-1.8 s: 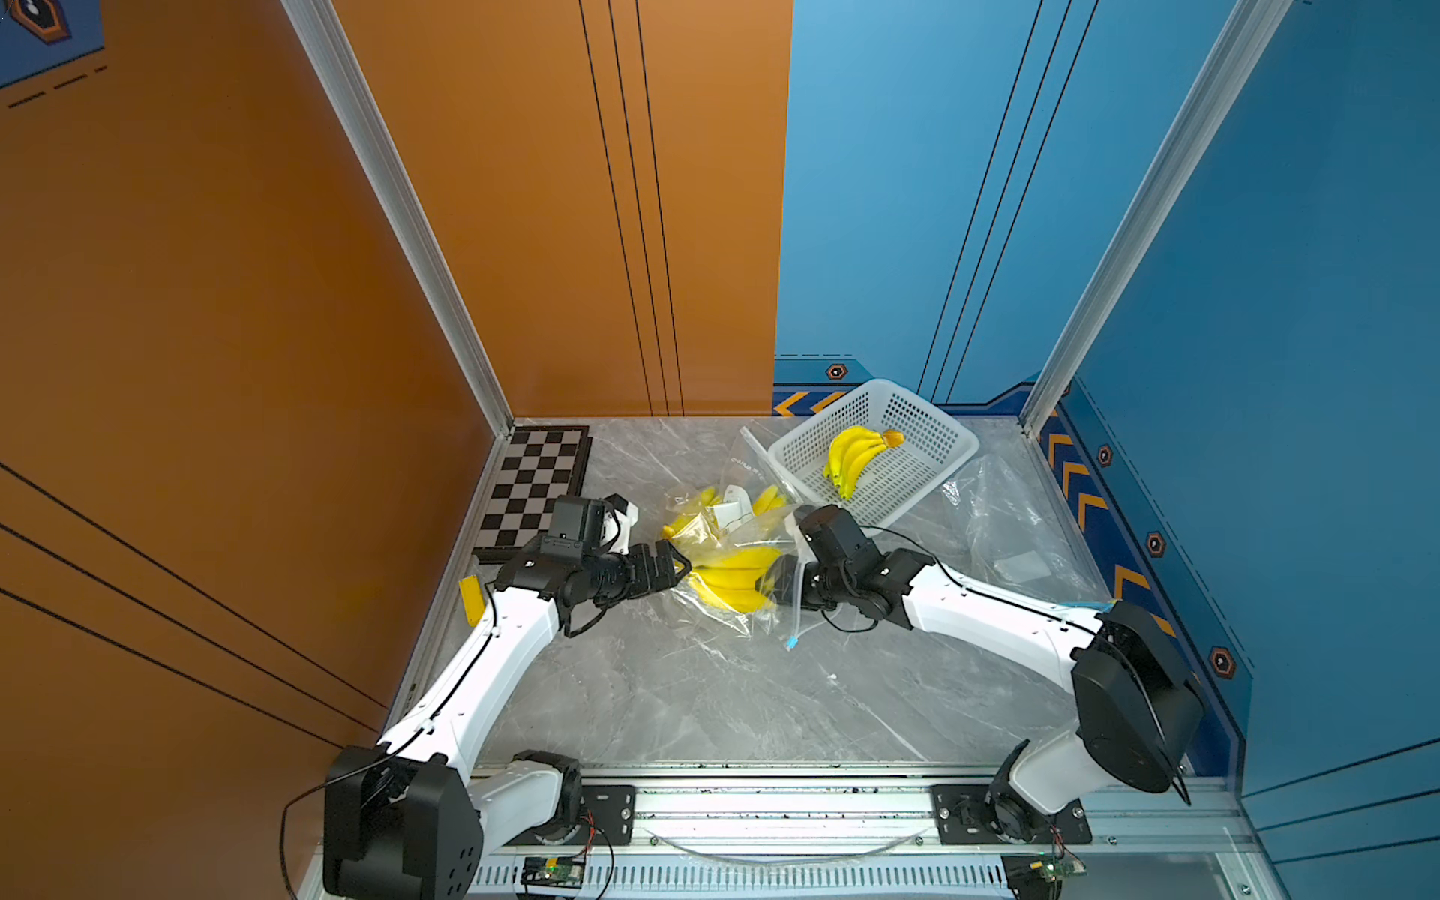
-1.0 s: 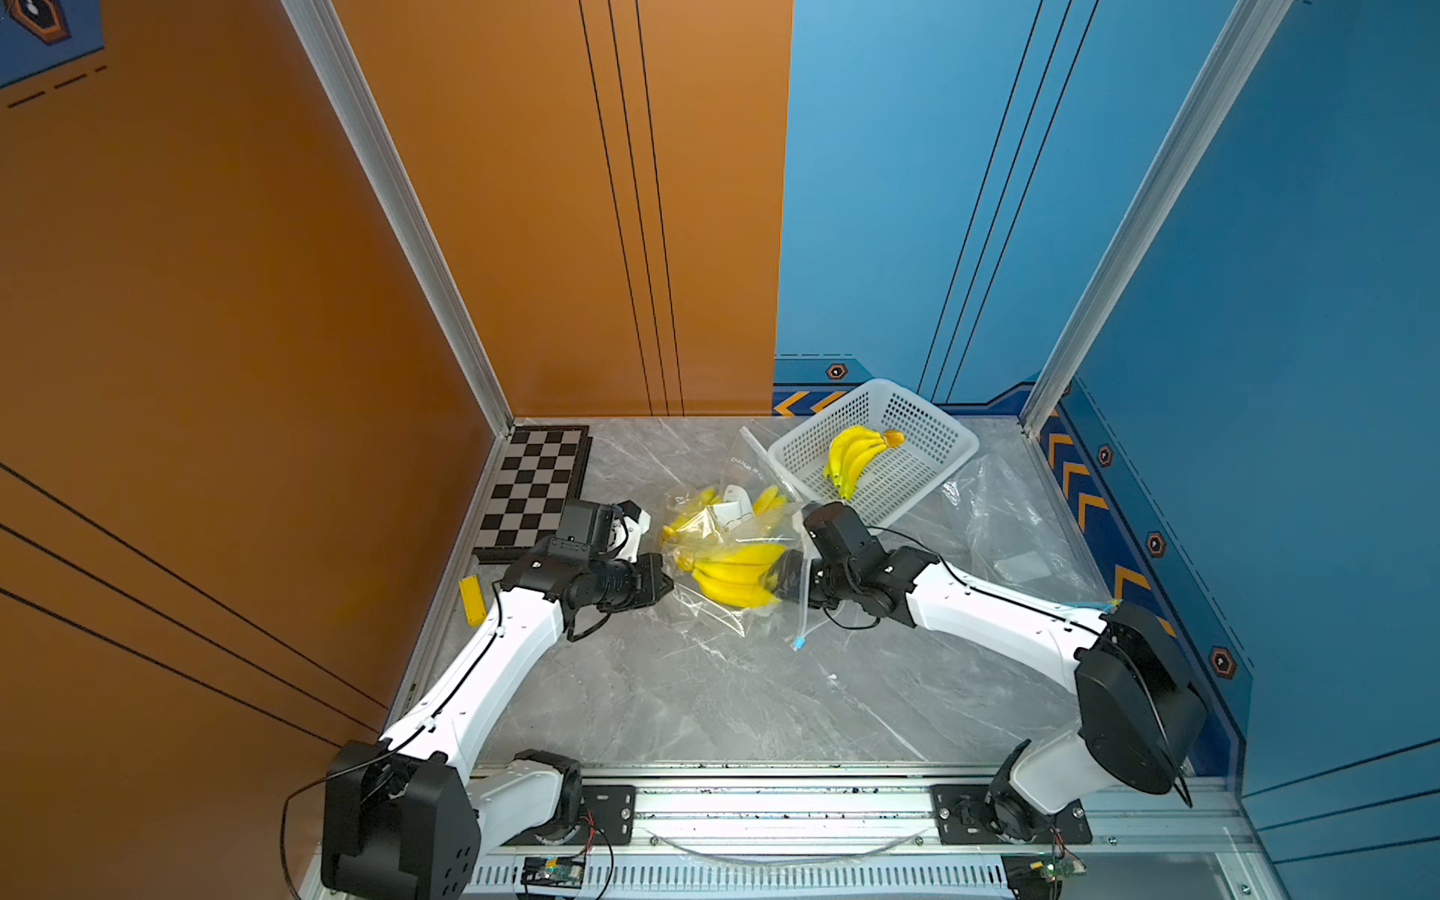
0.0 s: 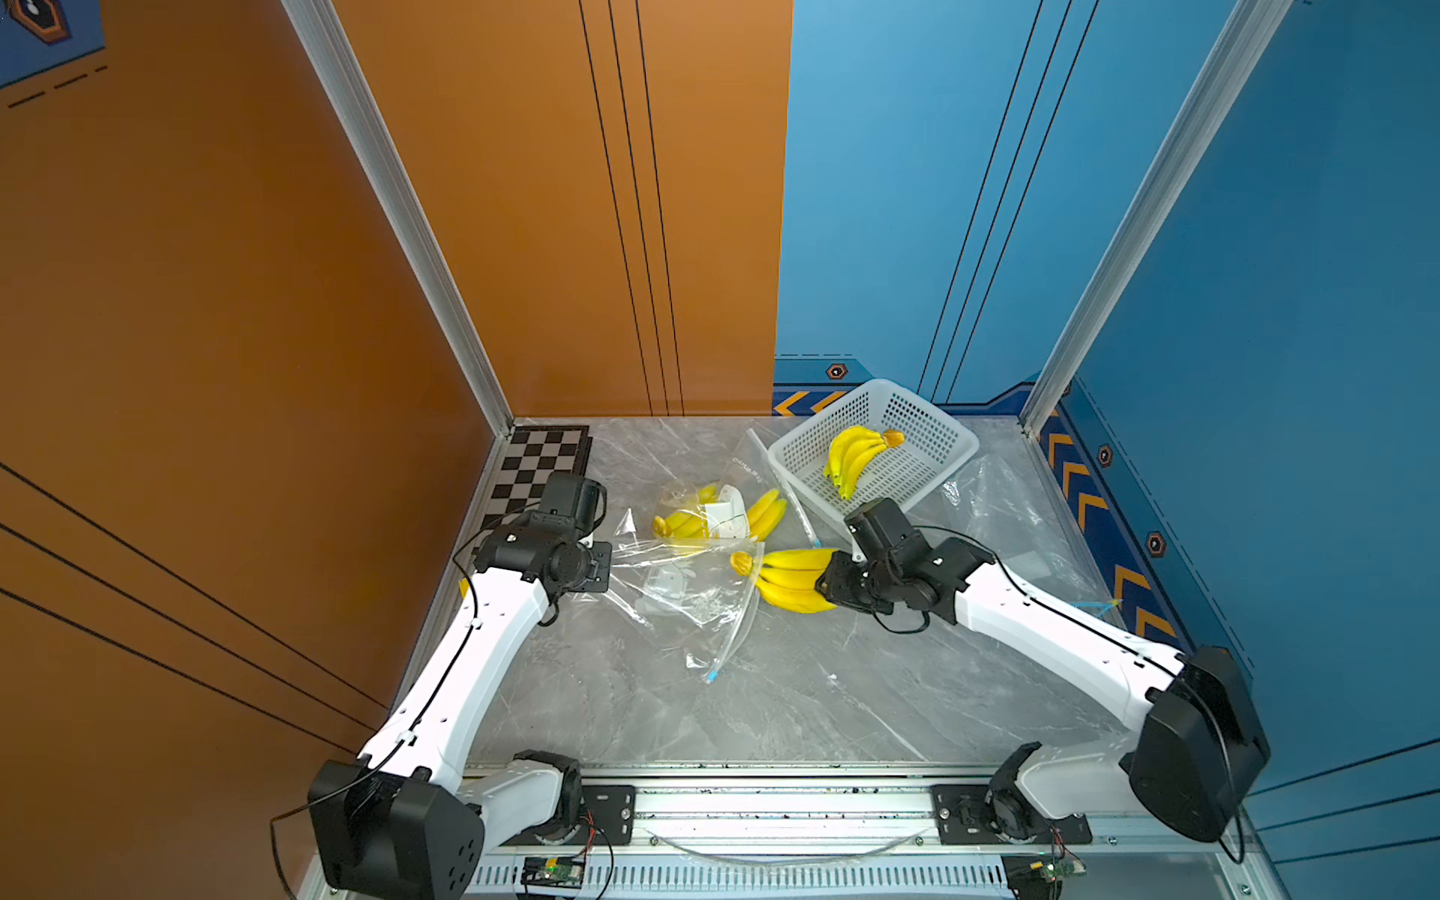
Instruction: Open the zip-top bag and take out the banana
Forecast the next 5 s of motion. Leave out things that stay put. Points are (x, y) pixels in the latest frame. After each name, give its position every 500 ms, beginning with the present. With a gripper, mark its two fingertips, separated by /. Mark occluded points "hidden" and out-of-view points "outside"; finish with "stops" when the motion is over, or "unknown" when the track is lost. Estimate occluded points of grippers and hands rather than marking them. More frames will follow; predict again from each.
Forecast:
yellow banana bunch: (788, 578) (870, 486) (877, 463) (881, 477) stops
clear zip-top bag: (688, 596) (694, 600) (697, 599) (699, 598) (703, 602) (707, 607) (710, 611) (866, 551) (1066, 535) (1051, 553) (1064, 562)
robot's left gripper: (580, 568)/(582, 568) (586, 571)/(587, 571) (593, 573)/(595, 573) (598, 573)/(600, 573) (602, 583)/(604, 583) (607, 585)/(608, 585) (604, 587)/(618, 585) (584, 570)/(642, 559) stops
robot's right gripper: (818, 586)/(834, 592) (908, 513)/(923, 523) (902, 445)/(915, 456) (915, 438)/(950, 463) (784, 536)/(825, 538) (747, 609)/(786, 613) (759, 618)/(766, 618) (929, 568)/(931, 568) (1114, 567)/(1115, 568) (1063, 580)/(1092, 609) (1103, 581)/(1150, 634)

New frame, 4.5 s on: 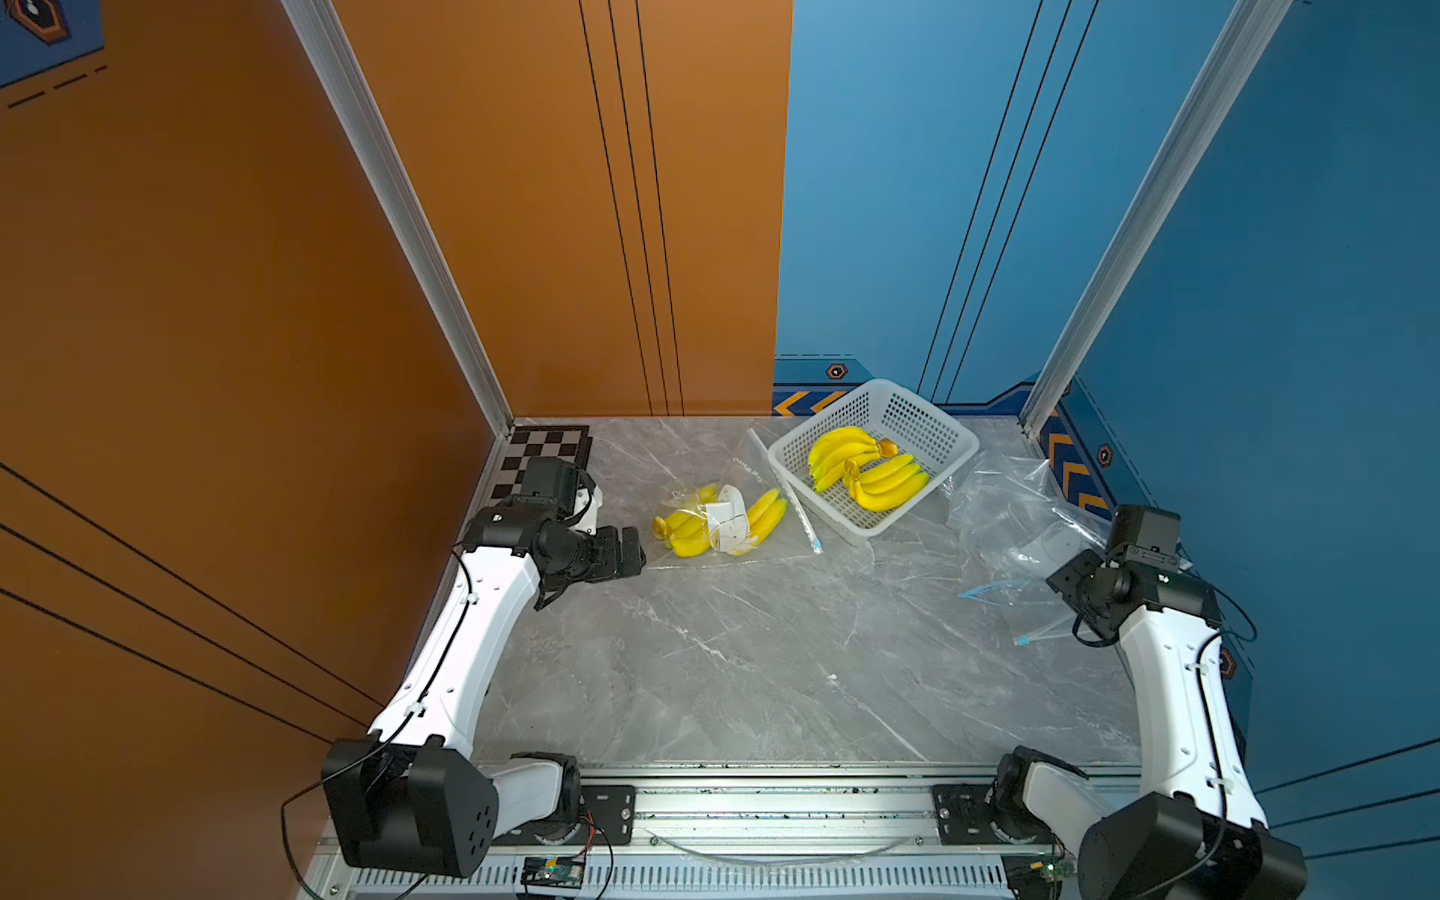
clear zip-top bag: (1051, 553) (1064, 562) (1077, 570) stops
yellow banana bunch: (720, 520) (720, 520) (720, 520) (720, 522) (720, 525) (719, 551) (719, 570) (720, 571) (723, 566) (749, 561) (782, 567)
clear zip-top bag with white label: (731, 508) (731, 508) (731, 508) (730, 510) (728, 512) (727, 537) (728, 556) (729, 558) (733, 548) (756, 542) (783, 549)
robot's left gripper: (587, 572)/(644, 560) (588, 572)/(644, 560) (604, 566)/(658, 550) (639, 536)/(686, 517) (670, 516)/(685, 510) (672, 543)/(673, 543) (674, 559)/(675, 559) (676, 565)/(677, 565) (674, 562)/(675, 562) (635, 510)/(689, 512) (660, 529)/(716, 561)
robot's right gripper: (1063, 580)/(1092, 609) (1103, 581)/(1150, 634) (886, 512)/(936, 526) (805, 523)/(847, 533) (819, 525)/(858, 538) (808, 544)/(846, 557) (797, 595)/(828, 603) (793, 579)/(820, 585) (796, 566)/(797, 566) (810, 521)/(811, 521) (777, 498)/(778, 500)

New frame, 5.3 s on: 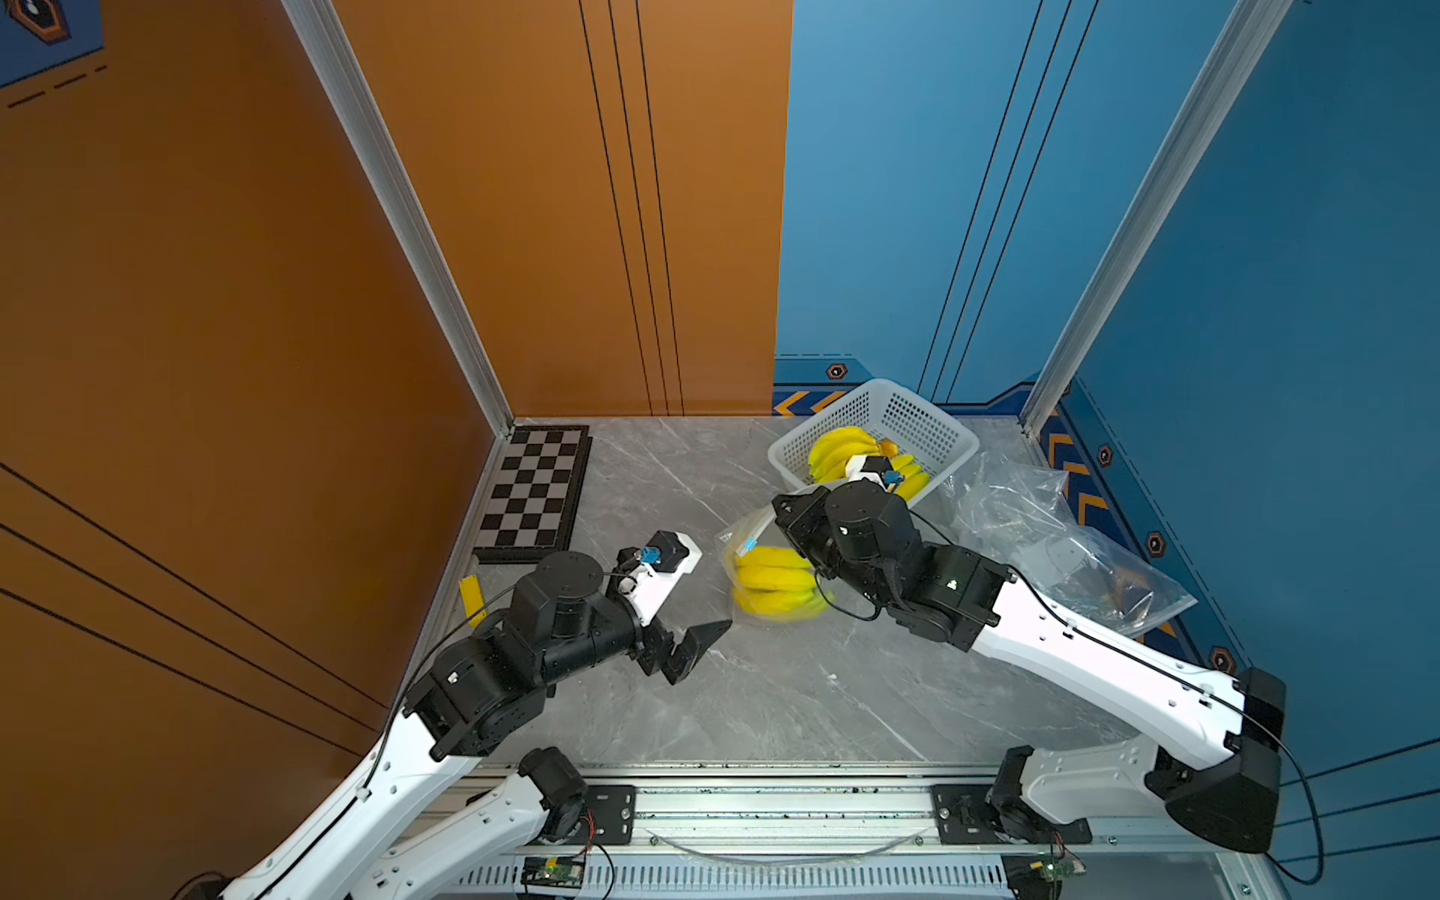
yellow banana bunch: (776, 580) (774, 578) (767, 585) (770, 601) (722, 592) (732, 611) (738, 622) stops
clear zip-top bag with white label: (778, 560) (776, 560) (774, 567) (778, 580) (754, 587) (754, 598) (754, 604) (754, 601) (754, 603) stops
robot's left gripper: (687, 566)/(731, 623) (702, 537)/(738, 599) (717, 523)/(738, 552) (736, 540)/(738, 542) (730, 541)/(731, 542) (734, 560)/(734, 562) (730, 570)/(731, 572) (730, 571)/(731, 572) (730, 573)/(731, 575) (715, 553)/(725, 571) (723, 554)/(729, 565)
robot's right gripper: (776, 501)/(777, 502) (774, 506)/(774, 508) (763, 517)/(764, 518) (774, 522)/(775, 524) (871, 511)/(891, 519) (768, 587)/(783, 554) (742, 578)/(752, 543) (748, 558)/(757, 523) (747, 555)/(750, 543) stops

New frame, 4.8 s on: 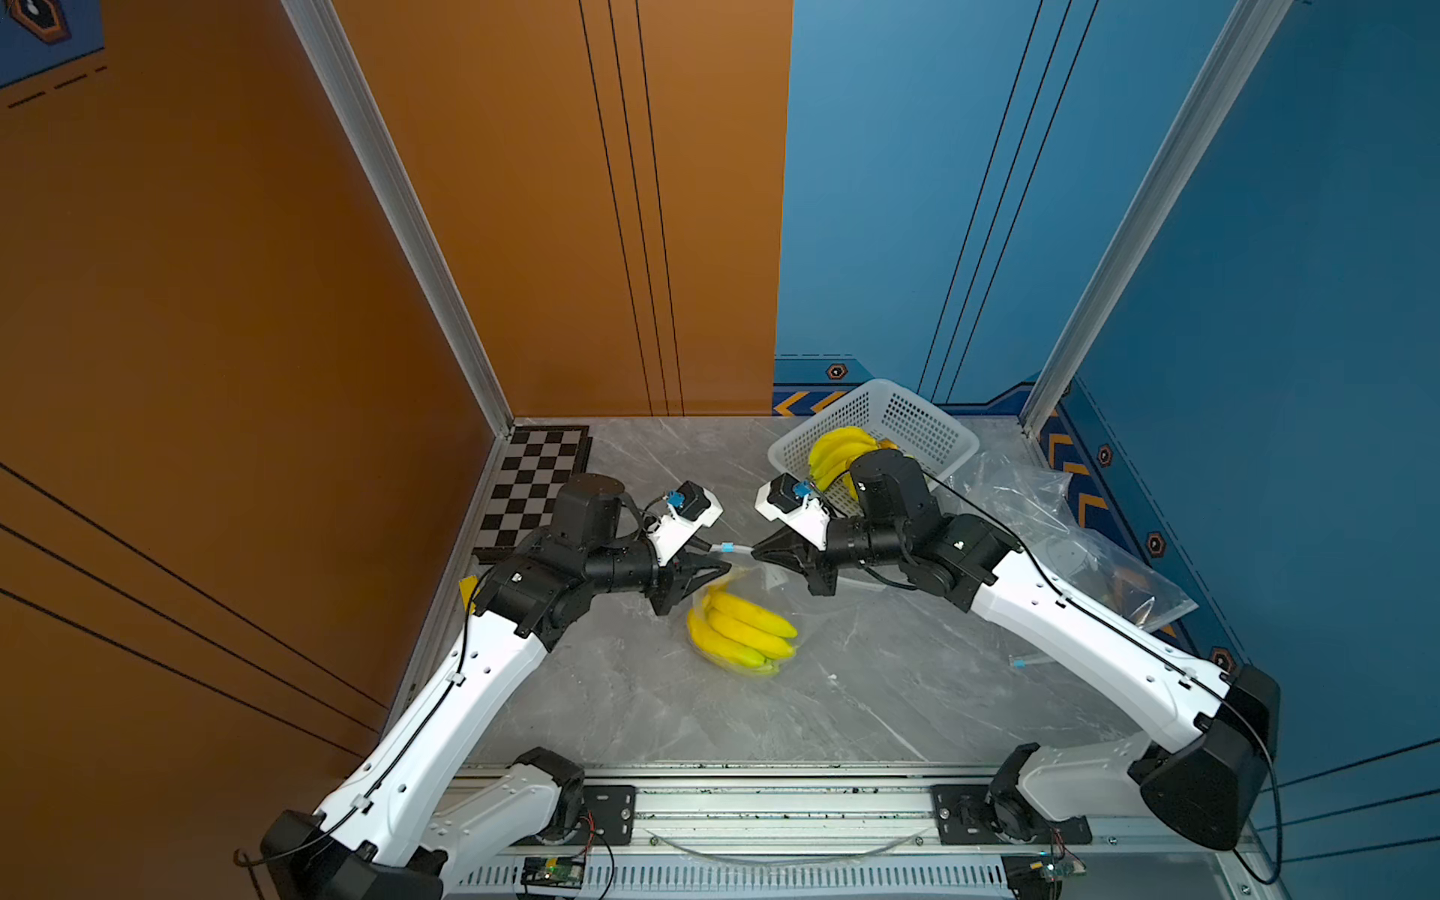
robot's left gripper: (721, 554)/(728, 568) (729, 562)/(730, 563) (730, 567)/(731, 569) (728, 570)/(729, 571) (726, 567)/(727, 568) (727, 553)/(728, 555) (704, 523)/(705, 525) (692, 516)/(693, 517) (692, 516)/(693, 517) (722, 546)/(723, 548) (749, 596)/(749, 598)
robot's right gripper: (754, 554)/(754, 552) (755, 554)/(755, 552) (732, 565)/(736, 541) (723, 564)/(724, 554) (725, 559)/(725, 556) (760, 553)/(760, 551) (805, 560)/(806, 558) (842, 576)/(843, 573) (855, 588)/(856, 585) (842, 596)/(850, 570) (814, 595)/(822, 571)

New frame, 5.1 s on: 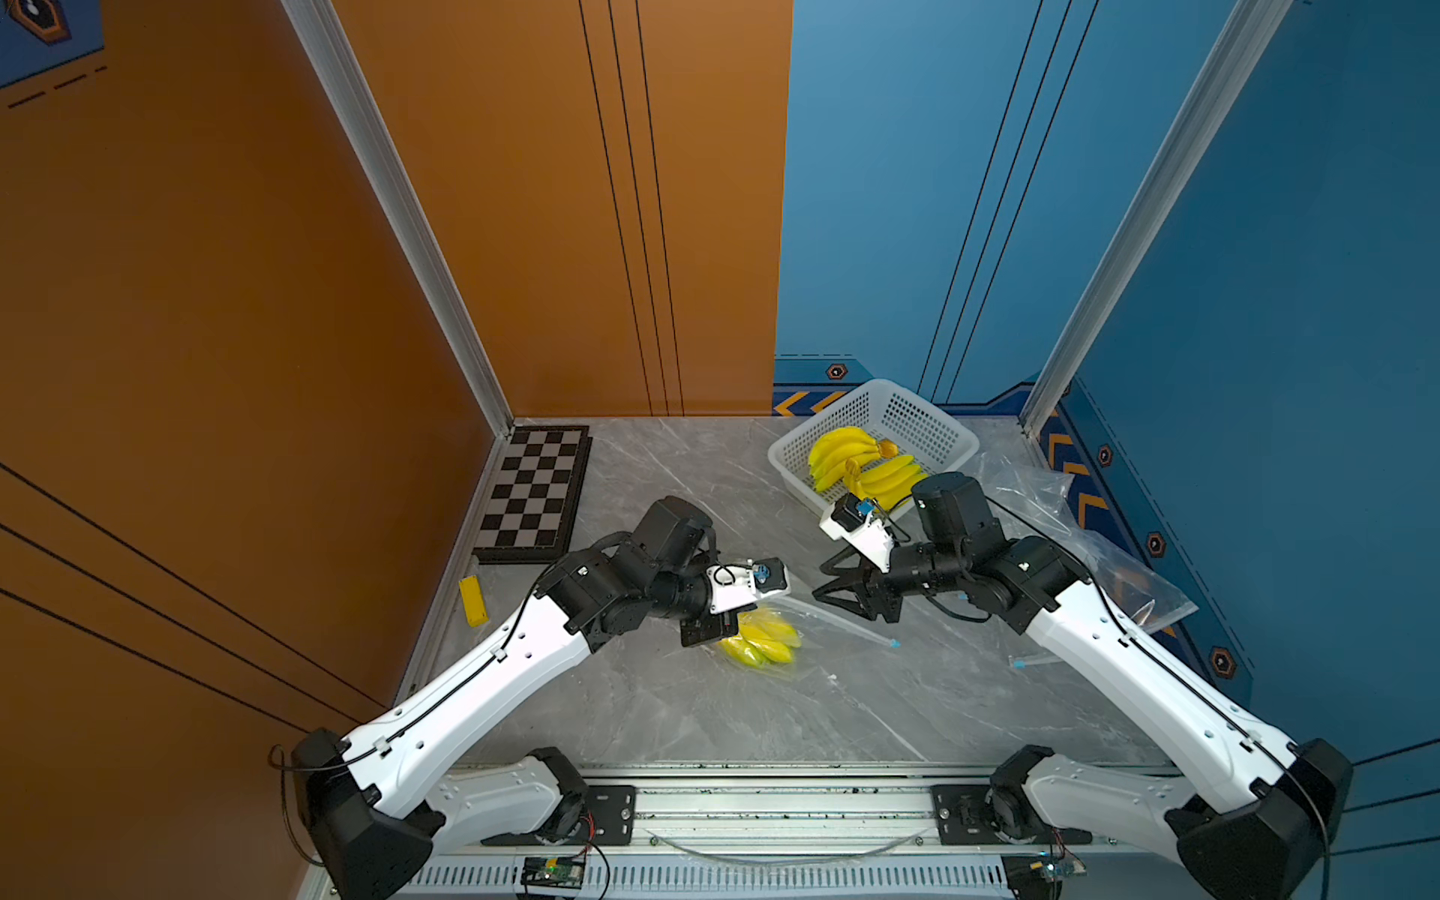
yellow banana bunch: (754, 632) (737, 637) (718, 646) (728, 646) (730, 651) (723, 634) (718, 620) (713, 608) stops
clear zip-top bag with white label: (778, 625) (761, 638) (732, 655) (742, 658) (741, 667) (732, 650) (725, 639) (718, 627) (718, 621) (725, 616) (728, 615)
robot's left gripper: (752, 605)/(752, 607) (726, 589)/(726, 591) (709, 581)/(710, 583) (709, 592)/(710, 594) (716, 617)/(716, 618) (707, 587)/(707, 589) (710, 576)/(711, 577) (704, 570)/(705, 572) (663, 545)/(706, 586) (690, 590)/(702, 597) (703, 587)/(704, 588)
robot's right gripper: (814, 595)/(822, 571) (781, 655)/(784, 630) (738, 668)/(743, 641) (797, 656)/(804, 611) (783, 711)/(775, 640) (754, 681)/(752, 610) (727, 640)/(731, 596) (720, 607)/(720, 605) (727, 589)/(727, 587) (726, 579)/(727, 577) (745, 586)/(769, 547)

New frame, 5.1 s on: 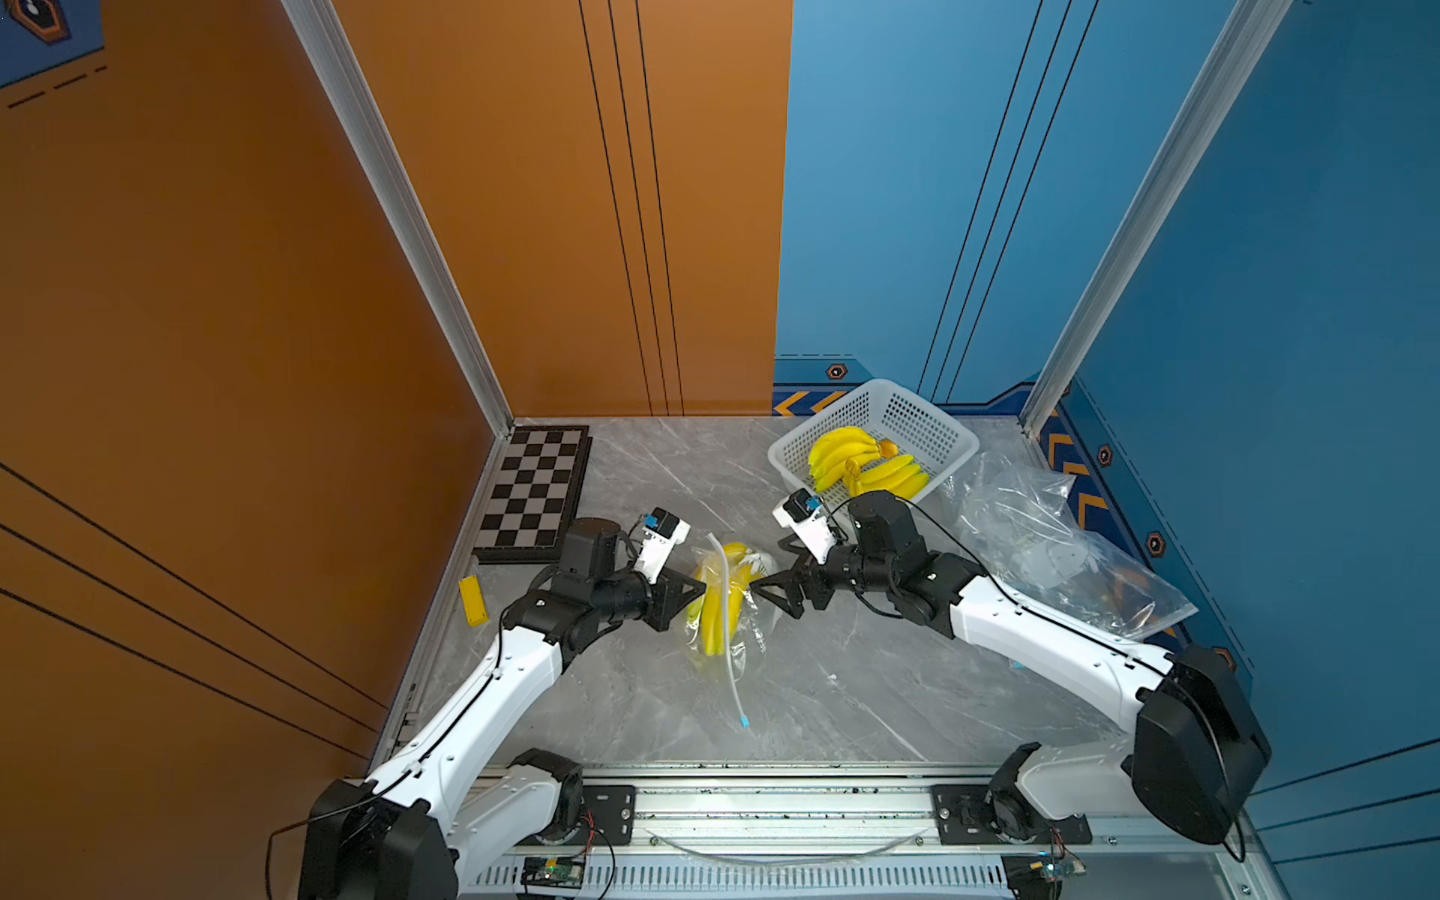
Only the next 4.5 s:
robot's right gripper: (752, 587)/(779, 548) (742, 608)/(772, 592) (741, 606)/(742, 606) (749, 593)/(749, 592) (757, 591)/(757, 590) (750, 589)/(771, 580) (738, 606)/(778, 573) (737, 619)/(784, 584) (746, 605)/(773, 581) (745, 588)/(746, 587)

